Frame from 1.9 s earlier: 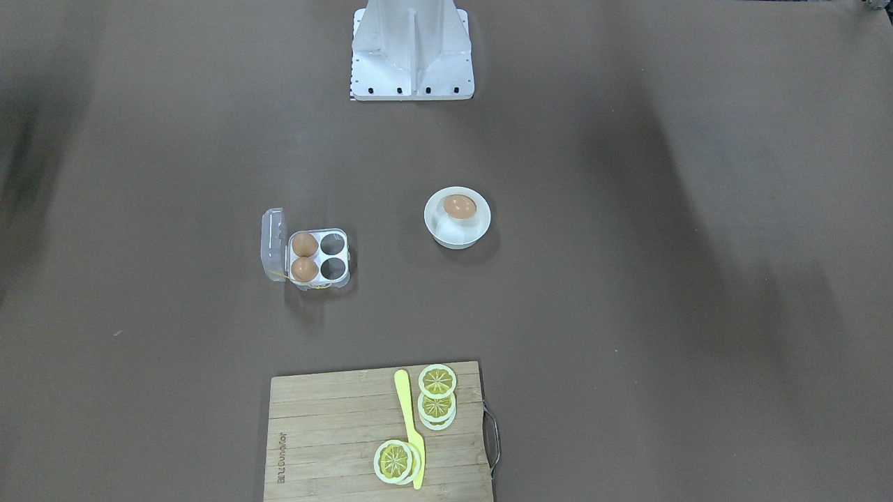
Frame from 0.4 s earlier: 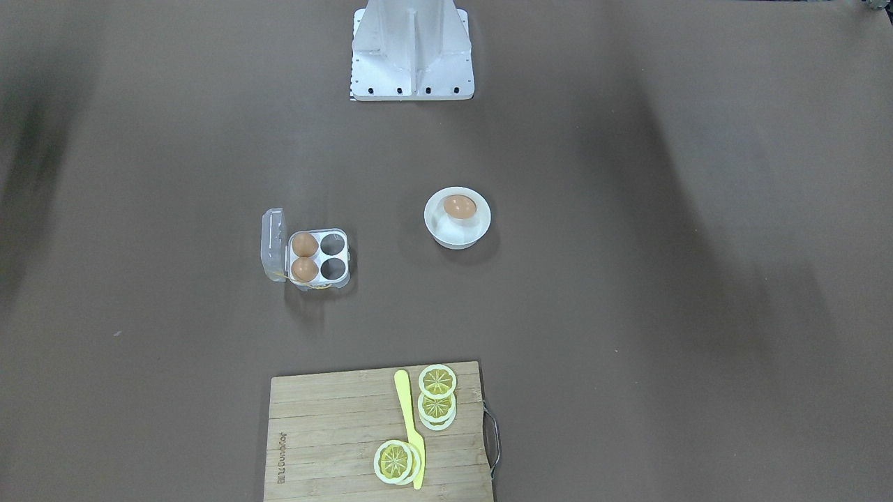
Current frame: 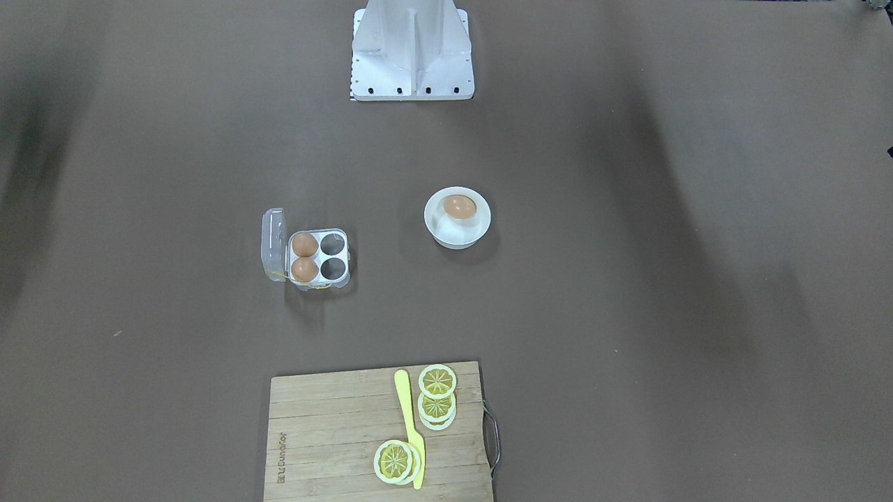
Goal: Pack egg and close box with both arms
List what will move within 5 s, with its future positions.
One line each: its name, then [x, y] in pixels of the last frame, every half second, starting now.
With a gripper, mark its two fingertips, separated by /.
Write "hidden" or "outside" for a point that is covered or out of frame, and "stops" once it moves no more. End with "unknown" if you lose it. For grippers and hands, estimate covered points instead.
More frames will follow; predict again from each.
brown egg: [459, 206] [459, 206] [459, 206] [459, 206] [463, 207] [464, 208] [463, 208] [462, 207] [459, 206] [457, 205] [434, 214]
robot's left gripper: outside/[892, 159] [866, 173]/[830, 171] [724, 196]/[689, 202] [570, 191]/[530, 210] [497, 195]/[459, 217] [475, 194]/[443, 215] [472, 200]/[444, 218] [469, 200]/[442, 219] [467, 199]/[442, 216] [464, 198]/[442, 213] [459, 194]/[435, 208]
robot's right gripper: outside outside outside outside [5, 212]/outside [10, 214]/outside stops

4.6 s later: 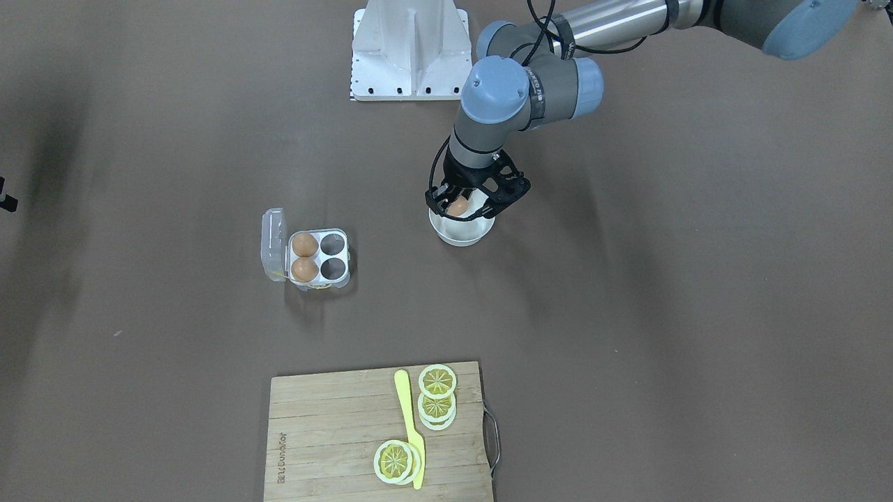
brown egg: [456, 205] [426, 217] [395, 230] [370, 240] [360, 248] [353, 252] [348, 251] [340, 245] [332, 240] [325, 235] [323, 234]
robot's left gripper: [463, 198]/[441, 212] [451, 194]/[426, 206] [407, 214]/[375, 218] [379, 251]/[346, 238] [360, 262]/[331, 243] [369, 253]/[342, 241] [361, 256]/[337, 246] [356, 254]/[334, 244] [346, 241]/[325, 231] [340, 237]/[320, 227] [330, 237]/[311, 227]

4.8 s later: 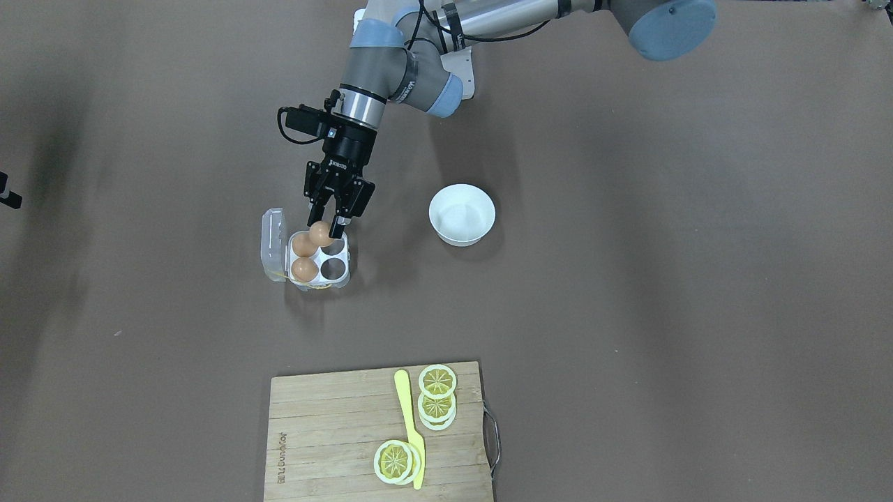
robot's left gripper: [333, 237]/[314, 227] [333, 237]/[311, 226] [333, 232]/[305, 218] [321, 220]/[285, 202] [438, 264]/[393, 246] [611, 279]/[562, 272] [786, 262]/[736, 256] [863, 243]/[808, 238] [868, 240]/[813, 235] [870, 239]/[815, 234] outside/[846, 218]
robot's right gripper: [20, 210]/outside [21, 209]/outside [22, 210]/outside [22, 217]/outside [22, 229]/outside [40, 249]/outside [124, 260]/[100, 264] [236, 258]/[236, 258] [311, 246]/[311, 246] [205, 253]/[205, 253] [24, 261]/[24, 261]

